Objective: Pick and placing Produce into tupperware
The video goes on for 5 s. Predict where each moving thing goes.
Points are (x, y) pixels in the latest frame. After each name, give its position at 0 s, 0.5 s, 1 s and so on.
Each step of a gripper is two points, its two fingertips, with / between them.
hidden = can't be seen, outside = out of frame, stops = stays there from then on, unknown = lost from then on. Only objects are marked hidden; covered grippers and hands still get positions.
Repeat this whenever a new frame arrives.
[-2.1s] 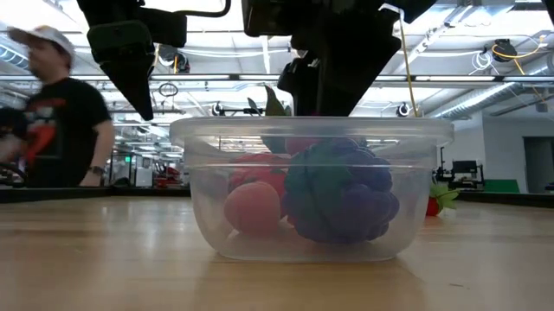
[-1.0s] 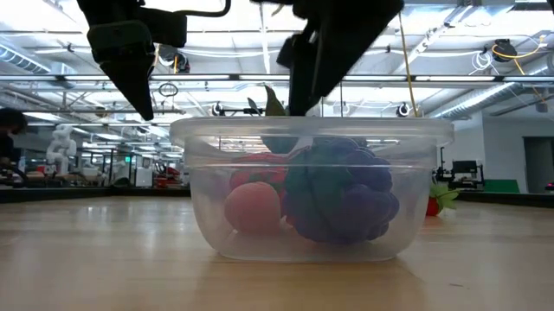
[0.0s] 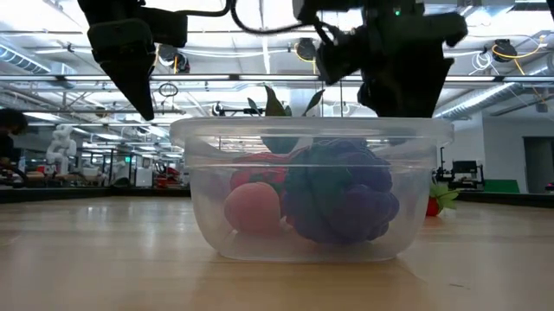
robot's right gripper: (419, 143)/(404, 148) (404, 145)/(404, 151) (413, 156)/(418, 162) (422, 187)/(426, 189) (431, 201)/(435, 201) (434, 209)/(436, 208) (434, 209)/(435, 208) (434, 208)/(435, 207) (418, 180)/(421, 184) (433, 190)/(435, 192) (438, 203)/(439, 204)

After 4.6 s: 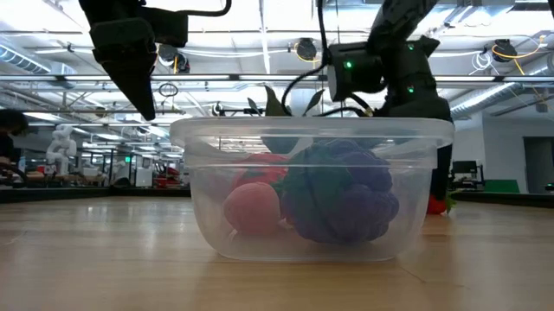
red toy strawberry: (435, 200) (435, 200) (435, 200) (435, 200) (431, 193) hidden (360, 76) (343, 42) (338, 70) (335, 109) (333, 134)
robot's left gripper: (153, 120)/(154, 120) (153, 120)/(154, 120) (153, 120)/(154, 120) (153, 120)/(154, 120) (153, 120)/(154, 120) (154, 120)/(154, 120) (154, 119)/(154, 120) (139, 122)/(138, 124) (141, 124)/(141, 127) stops
robot's right gripper: (440, 196)/(442, 197) (438, 203)/(439, 204) (436, 203)/(437, 204) (436, 203)/(437, 204) (433, 197)/(434, 198) (395, 157)/(397, 162) (362, 83)/(363, 103) (340, 16)/(338, 48) (340, 61)/(336, 89) (341, 125)/(337, 146) (341, 129)/(337, 151)

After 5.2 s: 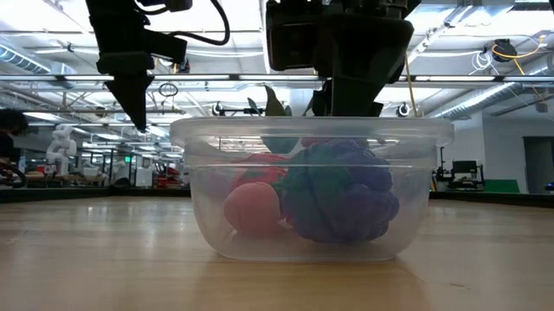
robot's left gripper: (143, 126)/(144, 130) (143, 127)/(144, 130) (143, 127)/(144, 130) (143, 127)/(143, 130) (146, 126)/(147, 130) (192, 133)/(192, 132) (226, 166)/(224, 168) (244, 165)/(243, 162) (256, 191)/(256, 190) (267, 182)/(268, 180) (274, 181)/(276, 178)
robot's right gripper: (341, 130)/(337, 152) (341, 132)/(337, 154) (341, 129)/(336, 157) (305, 41)/(299, 84) (369, 64)/(365, 84) (371, 66)/(371, 77) stops

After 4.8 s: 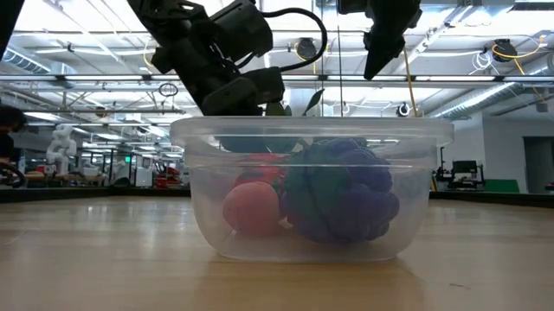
red toy strawberry: hidden hidden hidden hidden hidden hidden (206, 18) (238, 9) (275, 32) (281, 79) (283, 106)
robot's left gripper: (273, 179)/(274, 176) (275, 197)/(278, 196) (278, 207)/(281, 207) (278, 208)/(280, 208) (276, 204)/(278, 204) (254, 124)/(254, 119) (228, 75)/(218, 60) (244, 10)/outside (298, 39)/(285, 18) (292, 90)/(278, 75) (291, 128)/(283, 120)
robot's right gripper: (371, 67)/(370, 78) (369, 66)/(368, 77) (366, 64)/(364, 75) (364, 63)/(363, 75) (364, 63)/(363, 75) (370, 77)/(370, 84) (366, 91)/(369, 96) (357, 99)/(363, 103) (366, 105)/(372, 108) stops

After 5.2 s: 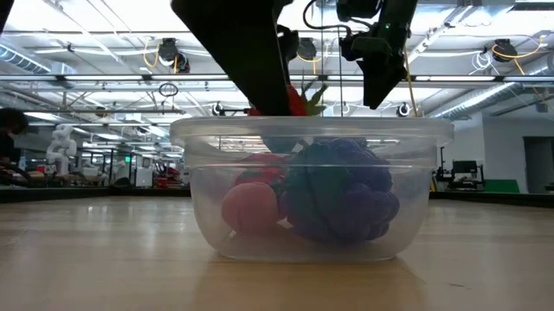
red toy strawberry: (284, 114) (277, 150) (277, 161) stops
robot's left gripper: (292, 131)/(286, 124) (295, 134)/(287, 127) (255, 14)/outside outside outside outside (103, 3)/outside (107, 26)/outside (144, 61)/(131, 36) (188, 77)/(179, 60) (148, 51)/(135, 33)
robot's right gripper: (368, 106)/(374, 108) (368, 106)/(374, 108) (376, 105)/(381, 108) (397, 38)/(400, 47) outside outside/(464, 6) outside outside/(482, 4) (460, 11)/(443, 33) (452, 43)/(437, 61) (460, 30)/(442, 48)

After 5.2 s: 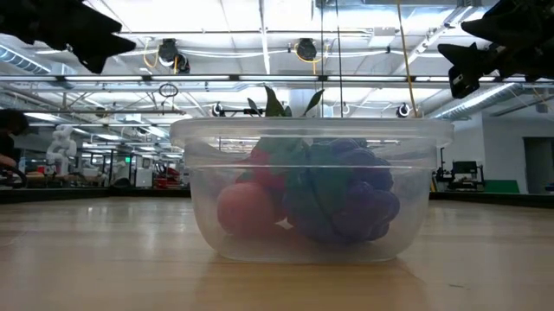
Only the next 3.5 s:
robot's left gripper: (138, 47)/(124, 29) (135, 65)/(123, 50) (135, 82)/(124, 69) stops
robot's right gripper: (461, 28)/(442, 47) (460, 35)/(442, 52) (452, 56)/(435, 70) (452, 60)/(435, 71) (451, 68)/(435, 83) stops

